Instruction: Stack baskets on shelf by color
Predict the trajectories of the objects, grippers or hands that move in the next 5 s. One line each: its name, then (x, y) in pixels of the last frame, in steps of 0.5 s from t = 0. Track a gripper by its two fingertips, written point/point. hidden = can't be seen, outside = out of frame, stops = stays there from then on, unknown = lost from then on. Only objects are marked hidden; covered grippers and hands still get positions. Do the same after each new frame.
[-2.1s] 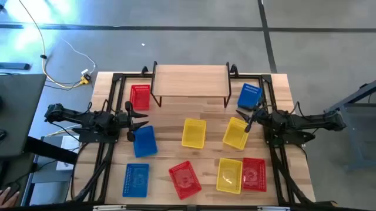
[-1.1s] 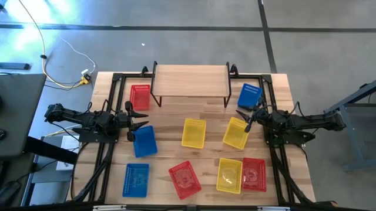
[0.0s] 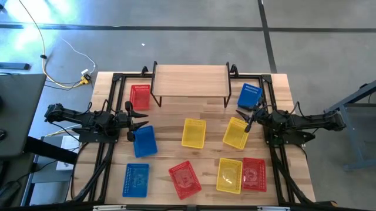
robot's left gripper: (149, 117)/(149, 122) (148, 116)/(149, 121) (148, 116)/(149, 121) (148, 116)/(149, 120) (146, 110)/(146, 113) (145, 107)/(145, 110) stops
robot's right gripper: (236, 110)/(238, 106) (236, 110)/(238, 106) (236, 110)/(237, 106) (236, 109)/(237, 106) (243, 102)/(244, 100) (242, 109)/(243, 106) (236, 125)/(238, 122) (233, 135)/(236, 133) (233, 142)/(236, 140) (233, 147)/(235, 144) (234, 148)/(235, 145)

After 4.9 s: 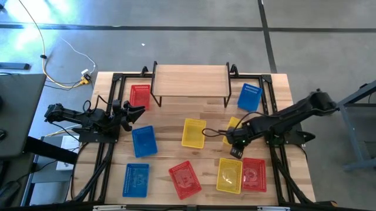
yellow plastic basket: (236, 133) (237, 132) (224, 130) (214, 93) (218, 73) (216, 78) stops
robot's left gripper: (145, 107)/(145, 110) (145, 107)/(145, 110) (145, 108)/(145, 110) (146, 108)/(146, 111) (146, 109)/(146, 111) (146, 109)/(146, 111) (146, 109)/(146, 111) (146, 109)/(146, 111) (145, 110)/(144, 113) (150, 124)/(150, 128) (150, 145)/(150, 149)
robot's right gripper: (234, 148)/(235, 145) (235, 147)/(235, 147) (224, 142)/(224, 142) (216, 110)/(216, 110) (222, 85)/(222, 85) (219, 93)/(219, 93) (220, 93)/(220, 93) (219, 92)/(219, 89) (219, 89)/(220, 85) (215, 89)/(217, 86) (216, 92)/(218, 89)

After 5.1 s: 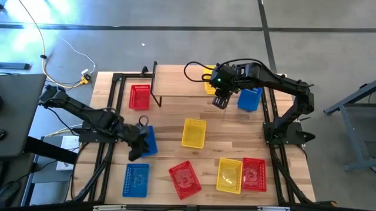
blue plastic basket: (145, 141) (145, 141) (145, 141) (148, 140) (154, 125) (158, 96) (161, 76) (164, 76) (164, 79) stops
robot's left gripper: (149, 148)/(149, 152) (147, 154)/(147, 158) (146, 155)/(146, 158) (147, 154)/(147, 154) (153, 138)/(153, 138) (159, 105)/(159, 105) (160, 85)/(160, 85) (161, 88)/(161, 88) (161, 88)/(161, 89) (162, 88)/(162, 93) (165, 91)/(165, 96)
robot's right gripper: (216, 92)/(218, 89) (216, 92)/(218, 89) (216, 93)/(218, 89) (216, 93)/(218, 89) (216, 93)/(218, 89) (214, 91)/(216, 88) (213, 93)/(216, 90) (212, 97)/(215, 94) (211, 101)/(214, 98) (210, 115)/(212, 112) (220, 137)/(222, 133)

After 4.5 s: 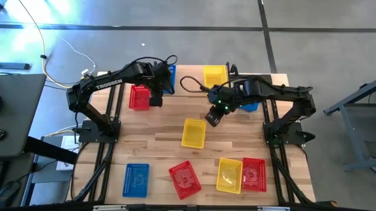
red plastic basket: (254, 174) (254, 174) (254, 174) (254, 174) (254, 174) (254, 174) (254, 174) (250, 167) (243, 154) (236, 142) (226, 117)
robot's left gripper: (162, 88)/(162, 93) (165, 91)/(165, 96) (163, 94)/(164, 100) (161, 100)/(161, 105) (160, 111)/(160, 116) (160, 115)/(160, 120) (160, 116)/(160, 121) (160, 116)/(160, 121) (160, 113)/(161, 118) (158, 112)/(157, 118) (151, 103)/(151, 109)
robot's right gripper: (210, 115)/(212, 112) (220, 137)/(222, 133) (234, 161)/(235, 157) (246, 180)/(247, 176) (257, 191)/(257, 187) (254, 193)/(254, 188) (254, 193)/(254, 188) (254, 191)/(254, 190) (255, 186)/(255, 186) (237, 159)/(237, 159) (213, 136)/(213, 136)

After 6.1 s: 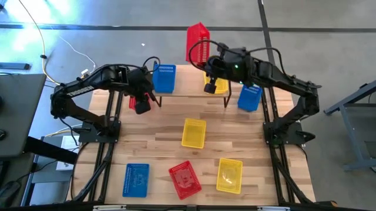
red plastic basket: (198, 45) (189, 62) (188, 74) (190, 76) stops
robot's left gripper: (147, 92)/(148, 97) (147, 92)/(149, 97) (147, 92)/(148, 97) (147, 92)/(148, 97) (147, 92)/(148, 97) (147, 92)/(148, 97) (147, 92)/(149, 97) (147, 92)/(149, 97) (153, 102)/(154, 107) (166, 116)/(166, 122) (172, 121)/(174, 125)
robot's right gripper: (198, 64)/(198, 64) (190, 80)/(190, 80) (190, 89)/(190, 89) (193, 90)/(193, 90) (193, 91)/(193, 91) (193, 90)/(193, 89) (191, 90)/(191, 88) (189, 93)/(190, 90) (197, 100)/(198, 97) (204, 91)/(206, 89) (206, 98)/(207, 96)

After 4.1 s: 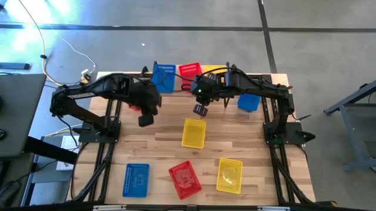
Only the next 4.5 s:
yellow plastic basket: (194, 133) (194, 133) (194, 133) (193, 133) (193, 133) (193, 133) (194, 130) (195, 126) (198, 114) (202, 104)
robot's left gripper: (157, 106)/(158, 112) (168, 118)/(169, 123) (173, 121)/(176, 125) (177, 122)/(181, 124) (181, 129)/(185, 131) (183, 132)/(185, 134) (188, 133)/(188, 133) (190, 123)/(190, 123) (189, 108)/(189, 108) (194, 99)/(194, 99)
robot's right gripper: (198, 96)/(199, 94) (204, 92)/(206, 90) (207, 98)/(209, 96) (207, 99)/(209, 97) (207, 99)/(209, 97) (207, 99)/(209, 97) (207, 113)/(207, 111) (207, 127)/(206, 125) (206, 132)/(205, 129) (203, 128)/(203, 122)

